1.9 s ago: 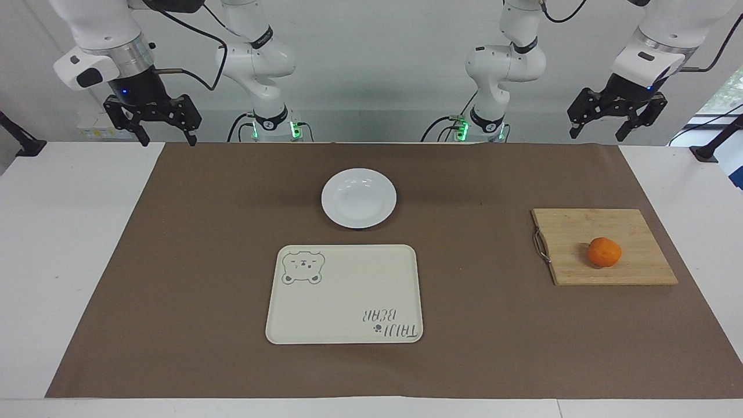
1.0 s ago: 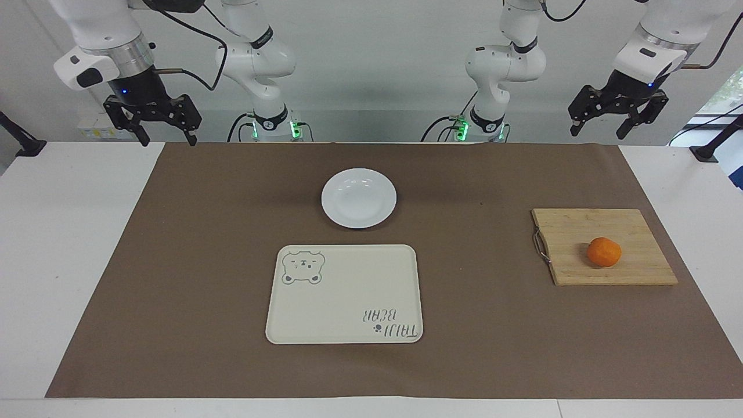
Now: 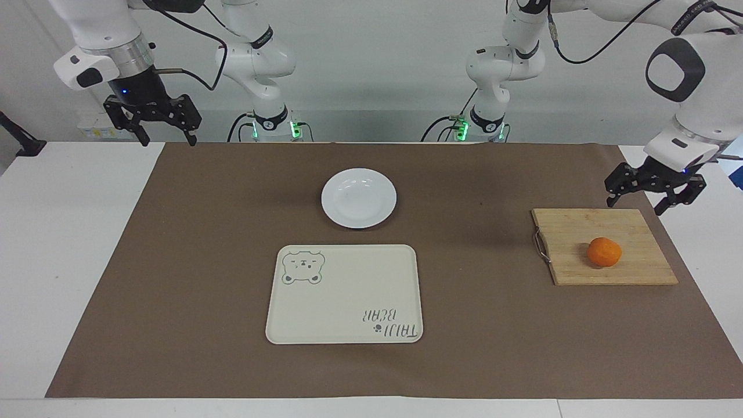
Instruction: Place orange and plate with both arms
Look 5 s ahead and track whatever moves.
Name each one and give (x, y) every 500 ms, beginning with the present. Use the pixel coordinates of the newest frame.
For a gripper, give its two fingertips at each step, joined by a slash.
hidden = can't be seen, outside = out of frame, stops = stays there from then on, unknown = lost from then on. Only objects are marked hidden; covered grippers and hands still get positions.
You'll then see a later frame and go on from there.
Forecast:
orange: (604, 252) (604, 252) (604, 252) (605, 252) (588, 248) (490, 239) (412, 212) (359, 190) (355, 190) (349, 187) (349, 184)
robot's left gripper: (612, 202)/(657, 209) (615, 248)/(654, 258) (593, 259)/(628, 269) (589, 251)/(621, 261) (579, 248)/(608, 258) (474, 239)/(500, 253) (380, 203)/(402, 217) (345, 188)/(363, 200) (343, 186)/(366, 201) (365, 182)/(394, 195) (431, 200)/(466, 209)

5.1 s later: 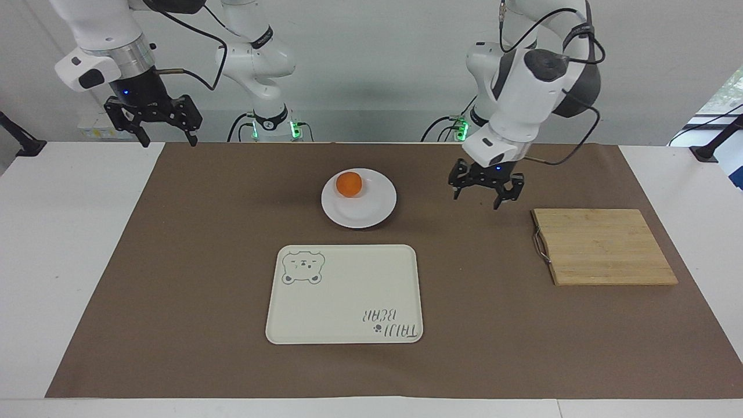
orange: (349, 183) (349, 183) (349, 183) (349, 183) (349, 183) (349, 183) (349, 183) (349, 183) (352, 184) (369, 189) (381, 201)
robot's left gripper: (457, 198)/(494, 207) (543, 177)/(585, 185) (572, 151)/(617, 158) (569, 148)/(612, 155) stops
robot's right gripper: (148, 143)/(192, 143) (194, 176)/(233, 171) (267, 207)/(298, 200) (290, 198)/(317, 191) (295, 192)/(319, 185) (304, 193)/(326, 186) (312, 197)/(333, 190) (317, 194)/(337, 188) (328, 193)/(332, 192) (332, 195)/(334, 194) (336, 194)/(337, 193)

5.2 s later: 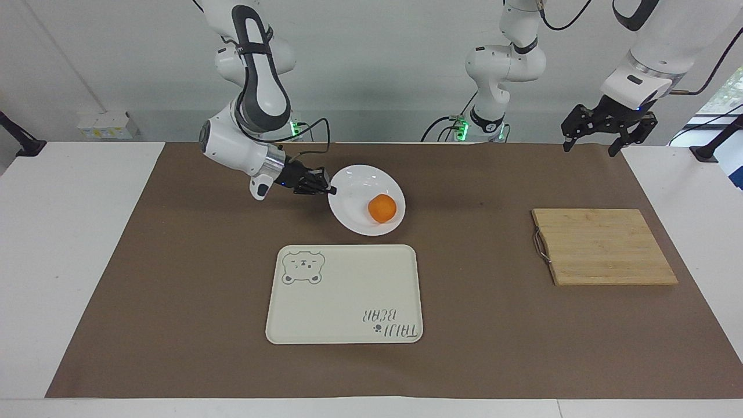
orange: (382, 208) (371, 218) (371, 254) (387, 287) (388, 284) (373, 287) stops
white plate: (367, 200) (355, 209) (351, 254) (366, 284) (369, 284) (359, 288) stops
robot's right gripper: (333, 193)/(334, 192) (318, 200)/(319, 200) (311, 243)/(312, 242) (331, 271)/(333, 271) (326, 275)/(327, 275) (303, 284)/(316, 281) (263, 283)/(291, 277) (224, 248)/(259, 245) (184, 208)/(222, 208) (160, 169)/(201, 170) (152, 134)/(195, 135)

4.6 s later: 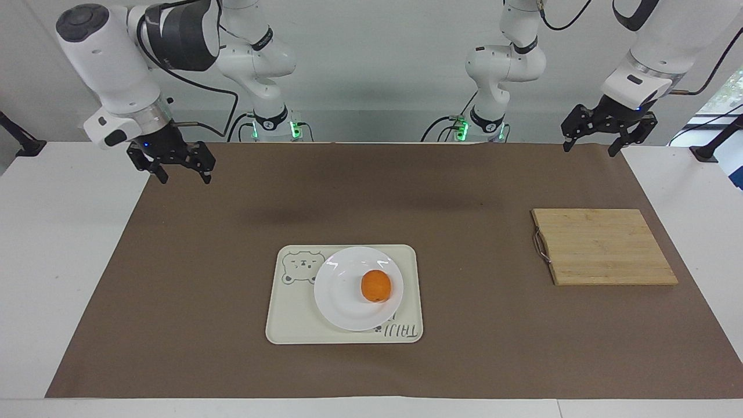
robot's right gripper: (158, 163)/(199, 165) (150, 129)/(193, 130) stops

